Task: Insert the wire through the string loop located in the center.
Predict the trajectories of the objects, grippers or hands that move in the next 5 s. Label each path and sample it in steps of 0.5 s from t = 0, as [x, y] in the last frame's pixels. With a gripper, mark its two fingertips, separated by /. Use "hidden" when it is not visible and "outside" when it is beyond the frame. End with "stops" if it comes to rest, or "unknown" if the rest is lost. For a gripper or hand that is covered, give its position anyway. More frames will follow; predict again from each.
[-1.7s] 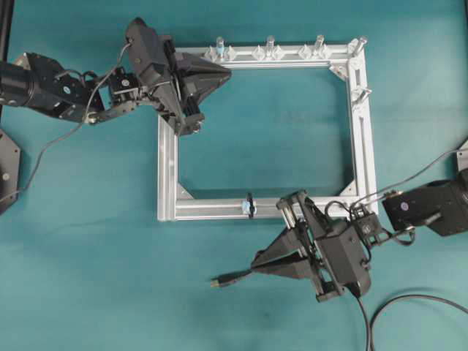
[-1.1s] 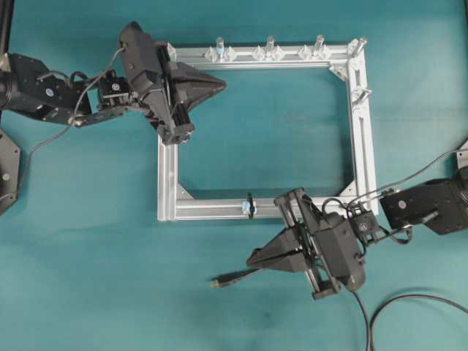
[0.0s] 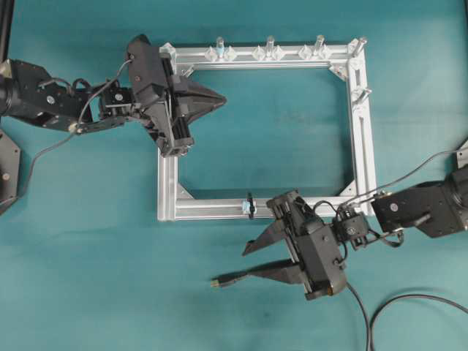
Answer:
black USB cable: [358, 298] [358, 298] [358, 298] [358, 298] [359, 298] [360, 298] [363, 295] [363, 294] [367, 289] [378, 275] [384, 265]
robot's left gripper: [222, 99]/[223, 104] [220, 101]/[221, 105] [217, 103]/[218, 107] [216, 103]/[218, 107] [216, 103]/[218, 107] [216, 103]/[218, 107] [216, 103]/[218, 107] [215, 102]/[216, 106] [206, 103]/[207, 107] stops
robot's right gripper: [254, 281]/[244, 254] [257, 287]/[247, 262] [252, 290]/[242, 266] [253, 288]/[244, 267] [253, 280]/[251, 275] [254, 279]/[252, 274] [260, 277]/[257, 271] [259, 277]/[257, 271] [264, 269]/[262, 263] [291, 241]/[289, 235] [300, 212]/[299, 206]

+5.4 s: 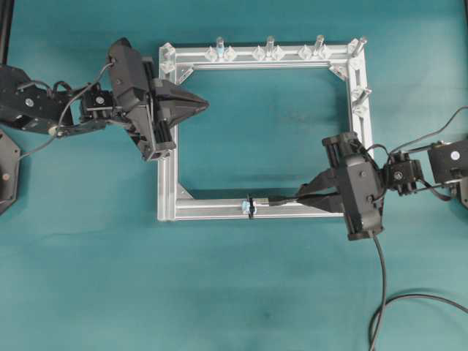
black USB cable: [382, 260] [382, 260] [382, 260] [382, 260] [382, 260] [368, 260] [359, 259] [354, 259] [349, 258] stops
robot's left gripper: [204, 103]/[205, 108] [202, 107]/[203, 111] [182, 131]/[183, 136] [157, 145]/[158, 149] [154, 144]/[155, 149] [154, 144]/[155, 149] [154, 144]/[155, 149] [155, 144]/[155, 149] [162, 148]/[162, 153] [215, 189]/[215, 194] [238, 194]/[237, 198]
robot's right gripper: [299, 203]/[298, 198] [299, 203]/[298, 197] [299, 203]/[298, 197] [299, 203]/[298, 197] [299, 203]/[298, 197] [280, 205]/[279, 199] [254, 209]/[253, 203] [251, 209]/[250, 203] stops

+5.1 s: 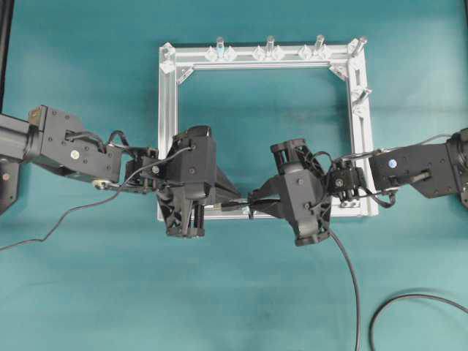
black USB cable: [348, 258] [348, 258] [348, 258] [347, 258] [347, 258] [346, 258] [346, 258] [347, 258] [344, 258] [329, 258] [312, 258]
robot's left gripper: [237, 194]/[237, 199] [237, 204]/[236, 214] [241, 187]/[238, 235] [245, 184]/[242, 231] [244, 198]/[244, 215] [241, 202]/[240, 214] [241, 203]/[240, 215] [241, 204]/[241, 216] [240, 205]/[239, 217] [239, 203]/[239, 215] [210, 198]/[209, 211]
robot's right gripper: [250, 209]/[249, 203] [250, 209]/[249, 203] [250, 209]/[249, 203] [249, 209]/[248, 203] [249, 209]/[248, 203] [248, 209]/[247, 203] [248, 210]/[247, 204] [251, 211]/[250, 204] [267, 223]/[261, 188] [290, 220]/[283, 184] [290, 220]/[283, 184]

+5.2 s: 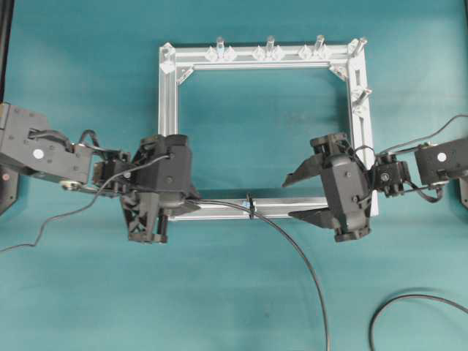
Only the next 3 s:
black USB cable: [304, 257] [290, 257] [284, 256] [283, 256] [285, 256] [291, 257] [294, 257]
robot's left gripper: [198, 197]/[197, 209] [170, 194]/[168, 206] [152, 192]/[151, 204] [142, 198]/[141, 209] [141, 198]/[141, 209] [146, 188]/[144, 220] [142, 183]/[139, 216]

